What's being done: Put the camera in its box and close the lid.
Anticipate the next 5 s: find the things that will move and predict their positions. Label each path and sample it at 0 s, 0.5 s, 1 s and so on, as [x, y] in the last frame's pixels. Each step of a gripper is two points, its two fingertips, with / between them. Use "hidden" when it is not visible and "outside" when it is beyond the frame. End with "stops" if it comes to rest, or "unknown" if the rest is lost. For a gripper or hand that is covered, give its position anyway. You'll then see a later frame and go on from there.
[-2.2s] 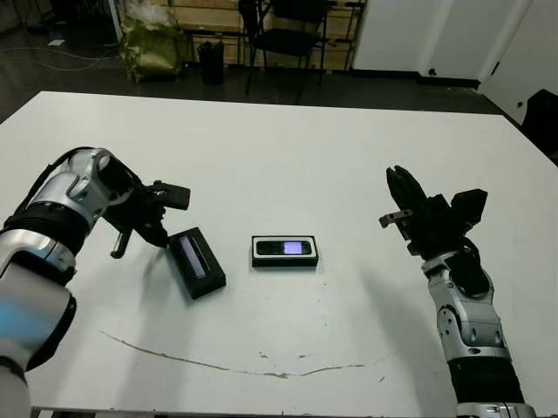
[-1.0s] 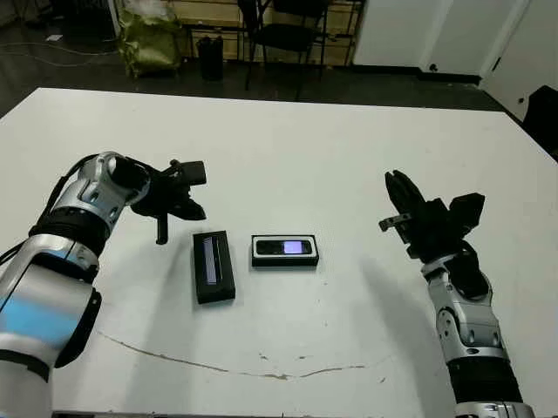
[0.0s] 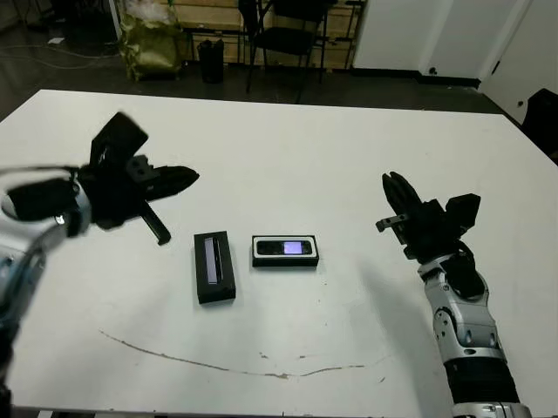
black box lid: [214, 266] [214, 266] [214, 266] [214, 266] [214, 266] [214, 266] [211, 266] [198, 261] [174, 256] [150, 250] [140, 248]
left gripper: [199, 177]/[196, 173] [238, 196]/[236, 191] [249, 211]/[250, 208] [255, 232]/[258, 228] [255, 257]/[258, 253] [235, 278]/[240, 276] [221, 285]/[226, 282] [207, 263]/[212, 260] [204, 227]/[207, 223] [201, 190]/[202, 186] [197, 161]/[175, 154]

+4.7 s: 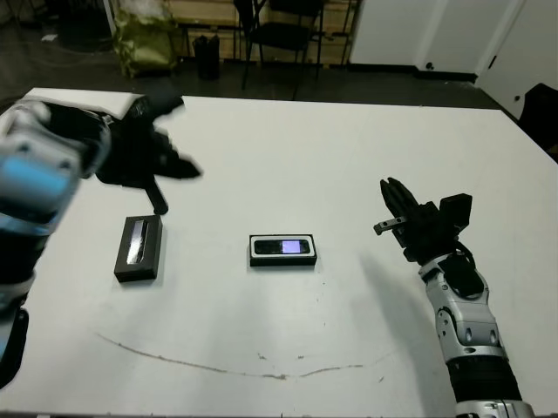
left gripper: [200, 176]/[201, 172] [187, 186]/[124, 174] [187, 264]/[101, 252] [181, 256]/[95, 254] [178, 254]/[94, 259] [180, 261]/[99, 266] [178, 258]/[96, 262] [175, 255]/[94, 259] [172, 253]/[92, 256] [165, 250]/[101, 251] [159, 247]/[110, 247]

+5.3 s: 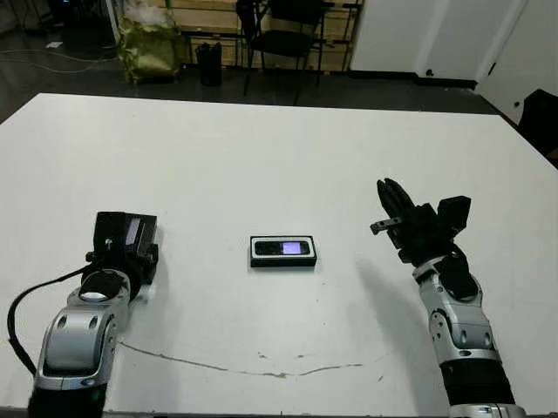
black box lid: [134, 245] [133, 202] [171, 129] [233, 144] [252, 176] [258, 207] [262, 228] [267, 237] [274, 238] [282, 239] [286, 241]
left gripper: [155, 246]/[116, 244] [153, 212]/[116, 200] [185, 149]/[166, 119] [239, 167]/[224, 129] [253, 196]/[241, 160] [257, 224]/[247, 190] [260, 242]/[252, 210] [265, 249]/[258, 219] [271, 250]/[264, 220] [277, 251]/[271, 220] [282, 252]/[276, 221]

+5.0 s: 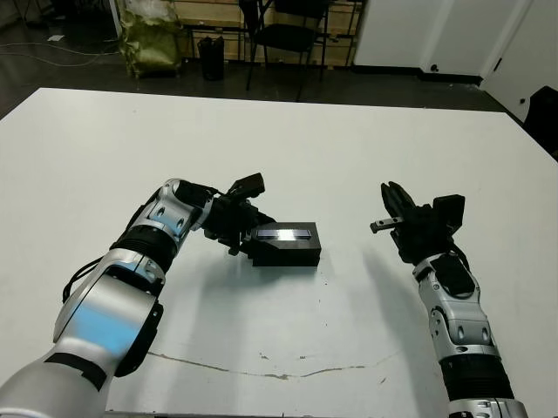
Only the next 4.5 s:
black box lid: [286, 241] [289, 241] [295, 244] [300, 247] [290, 247] [283, 246] [275, 248] [277, 248] [282, 249] [285, 249]
left gripper: [282, 252]/[276, 221] [284, 252]/[280, 220] [289, 254]/[287, 223] [294, 256]/[294, 226] [282, 255]/[282, 226] [278, 255]/[275, 226] [272, 257]/[267, 228] [248, 241]/[233, 211] [218, 220]/[194, 189] [201, 207]/[170, 176]

